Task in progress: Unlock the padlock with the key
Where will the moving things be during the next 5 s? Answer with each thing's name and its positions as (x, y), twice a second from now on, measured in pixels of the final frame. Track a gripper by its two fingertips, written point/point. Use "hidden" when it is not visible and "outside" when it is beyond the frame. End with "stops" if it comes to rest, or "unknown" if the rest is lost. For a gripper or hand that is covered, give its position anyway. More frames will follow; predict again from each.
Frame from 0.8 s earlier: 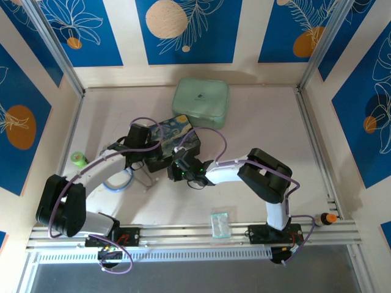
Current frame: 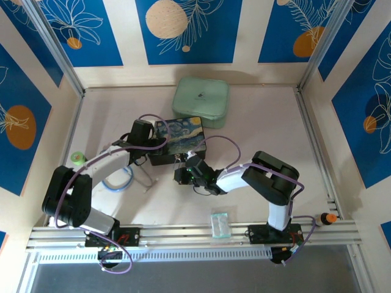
Starry Night tin box: (177, 141) (178, 141) (178, 140) (178, 140) (180, 138) (181, 136) (184, 134) (186, 132) stops
green zippered case: (201, 103) (201, 102) (201, 102) (201, 102) (202, 101) (202, 99) (203, 97) (204, 94) stops
brass padlock with key: (178, 167) (178, 168) (178, 168) (178, 168) hidden hidden hidden hidden (185, 156) hidden hidden
robot's left gripper: (145, 142)/(162, 143) (148, 127)/(167, 137) (163, 136)/(175, 152) (165, 136)/(176, 152) (166, 135)/(177, 151) (167, 134)/(178, 150) (167, 139)/(177, 155) (164, 142)/(173, 158) (163, 143)/(171, 157) (163, 143)/(170, 155) (162, 142)/(169, 154)
robot's right gripper: (176, 174)/(179, 174) (177, 172)/(179, 173) (176, 171)/(178, 172) (177, 170)/(178, 171) (176, 167)/(177, 168) (175, 164)/(176, 165) (178, 159)/(179, 160) (182, 157)/(183, 158) (185, 155)/(186, 156) (188, 152)/(189, 154) (190, 149)/(191, 151)

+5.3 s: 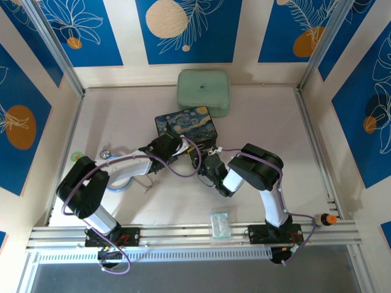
brass padlock with key: hidden hidden hidden (213, 161) (216, 166) (222, 169) (228, 170) stops
robot's left gripper: (162, 142)/(169, 154) (162, 142)/(169, 154) (161, 141)/(168, 153) (159, 140)/(167, 154) (159, 134)/(172, 150) (159, 133)/(175, 148) (160, 132)/(177, 147) (153, 137)/(174, 148) (117, 143)/(140, 145) (106, 144)/(129, 143) (113, 141)/(134, 141)
robot's right gripper: (191, 149)/(192, 150) (193, 148)/(193, 149) (204, 144)/(205, 146) (208, 158)/(209, 159) (214, 167)/(215, 169) (220, 170)/(224, 173) (229, 173)/(235, 176) (227, 165)/(242, 169) (250, 141)/(273, 146) (259, 143)/(281, 146) (252, 136)/(272, 137)

